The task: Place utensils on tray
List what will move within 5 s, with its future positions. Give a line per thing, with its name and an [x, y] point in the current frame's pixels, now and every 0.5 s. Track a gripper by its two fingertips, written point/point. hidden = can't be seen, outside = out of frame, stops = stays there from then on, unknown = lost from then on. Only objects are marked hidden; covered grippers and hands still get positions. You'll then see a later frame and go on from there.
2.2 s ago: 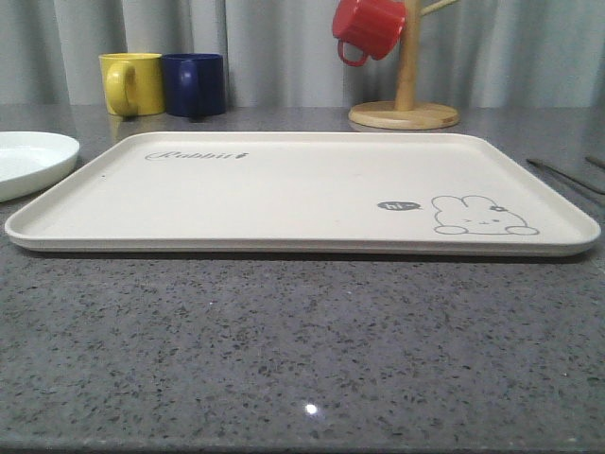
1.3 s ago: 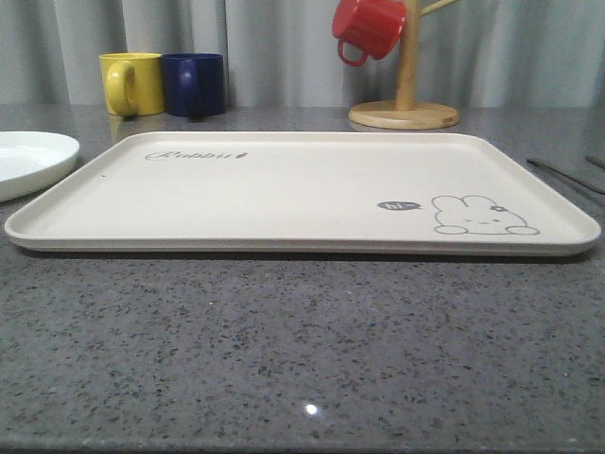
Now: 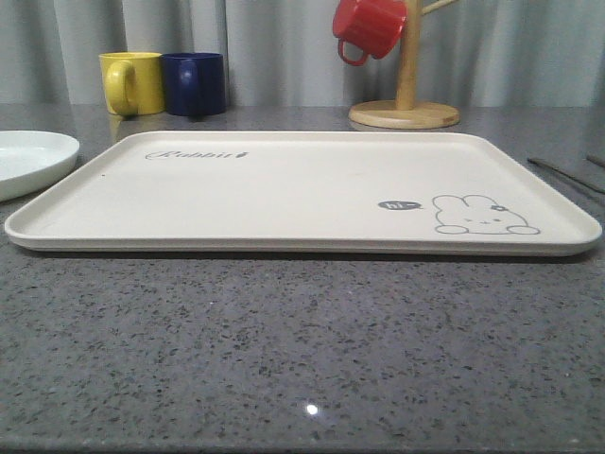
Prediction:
white plate: [33, 165] [37, 163] [35, 91] [73, 46] [172, 113] [210, 167] [216, 178] stops
robot's left gripper: outside outside outside outside [105, 92]/[107, 91] [142, 149]/[144, 149] [129, 150]/[162, 143] outside outside outside outside

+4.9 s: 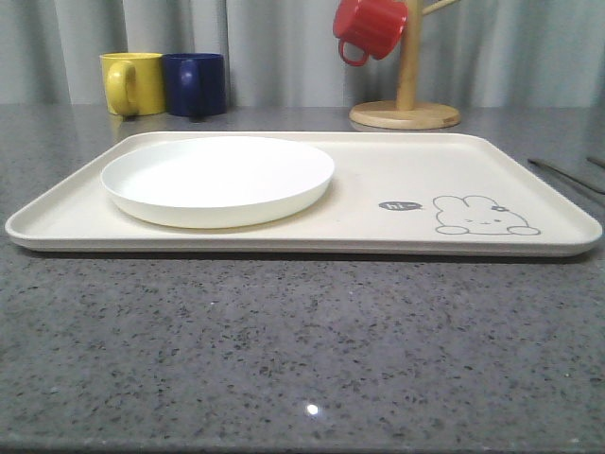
metal fork: [570, 177] [570, 177] [570, 177] [570, 177] [570, 177] [570, 177] [568, 158] [541, 87] [452, 114] [393, 167] [375, 186]
robot's right gripper: outside outside outside outside [598, 135]/outside [579, 188]/outside [597, 184]/[602, 184] [567, 83]/[573, 84] [431, 99]/[436, 101] [378, 148]/[382, 150] [368, 174]/[372, 175]

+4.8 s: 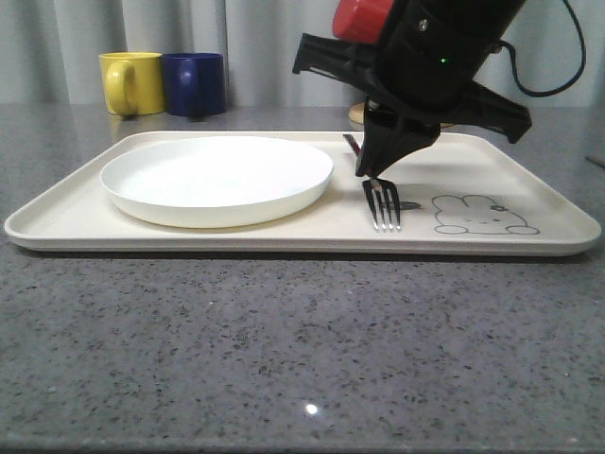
pair of metal chopsticks: [596, 162] [596, 162] [596, 162] [596, 162] [596, 162] [596, 162] [596, 162] [598, 157] [592, 130] [541, 101] [460, 155]
robot's right gripper: [369, 165]/[374, 166] [367, 174]/[373, 175] [354, 167]/[391, 178] [477, 80]/[522, 84] outside outside outside outside outside [511, 76]/[524, 79] [434, 136]/[445, 139]

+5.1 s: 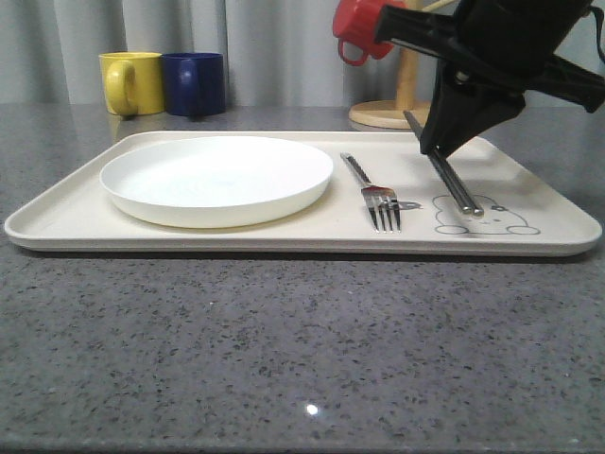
pair of metal chopsticks: [443, 166] [441, 181] [438, 197] stops
metal spoon: hidden hidden hidden hidden hidden hidden hidden hidden hidden [538, 137] [520, 174]
robot's right gripper: [432, 145]/[443, 148] [426, 174]/[436, 177] [416, 174]/[446, 182] [518, 99]/[562, 104] outside outside outside outside outside [499, 127]/[506, 128] [490, 162]/[497, 163]

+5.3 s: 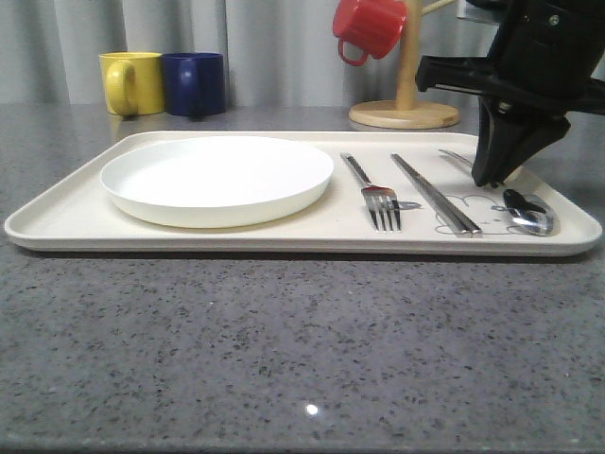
robot's right gripper: [487, 177]/[494, 178] [475, 172]/[507, 177] [568, 57]/outside outside outside outside outside outside outside outside outside

